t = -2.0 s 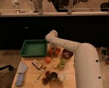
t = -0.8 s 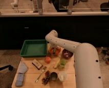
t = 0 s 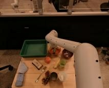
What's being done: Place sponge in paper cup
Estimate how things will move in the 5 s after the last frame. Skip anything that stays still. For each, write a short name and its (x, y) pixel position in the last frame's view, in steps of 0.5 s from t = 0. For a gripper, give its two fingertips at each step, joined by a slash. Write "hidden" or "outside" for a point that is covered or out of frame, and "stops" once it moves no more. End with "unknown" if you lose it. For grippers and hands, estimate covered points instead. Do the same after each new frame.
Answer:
robot's right gripper: (58, 49)/(49, 51) (58, 49)/(49, 51) (58, 49)/(49, 51) (58, 49)/(48, 51) (57, 49)/(47, 52) (55, 50)/(45, 54) (54, 51)/(44, 55) (52, 53)/(42, 58) (50, 55)/(40, 61) (49, 56)/(39, 63) (49, 56)/(39, 63)

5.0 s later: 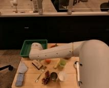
robot's right gripper: (49, 56)/(39, 63) (47, 57)/(37, 65) (45, 59)/(35, 67) (41, 61)/(32, 72) (39, 64)/(30, 75) (38, 66)/(27, 76) (38, 66)/(27, 76) (35, 68)/(24, 78) (31, 72)/(18, 81) (27, 76)/(12, 83) (25, 77)/(10, 84)

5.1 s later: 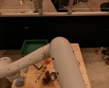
robot's right gripper: (26, 78)/(11, 84) (25, 80)/(10, 84) (23, 82)/(8, 86) (22, 82)/(7, 86) (22, 81)/(8, 85) (24, 81)/(9, 85) (24, 81)/(10, 85) (22, 81)/(14, 84) (20, 82)/(16, 83) (19, 81)/(16, 83) (20, 81)/(17, 82)

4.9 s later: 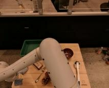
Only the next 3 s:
blue-gray cloth sponge: (21, 74) (22, 73) (25, 72) (27, 72) (31, 71) (33, 70) (35, 70)
robot's right gripper: (20, 81)/(16, 82) (23, 80)/(19, 81) (26, 79)/(23, 79) (30, 78)/(26, 78) (33, 77)/(30, 77) (36, 76)/(32, 76) (38, 75)/(35, 75)

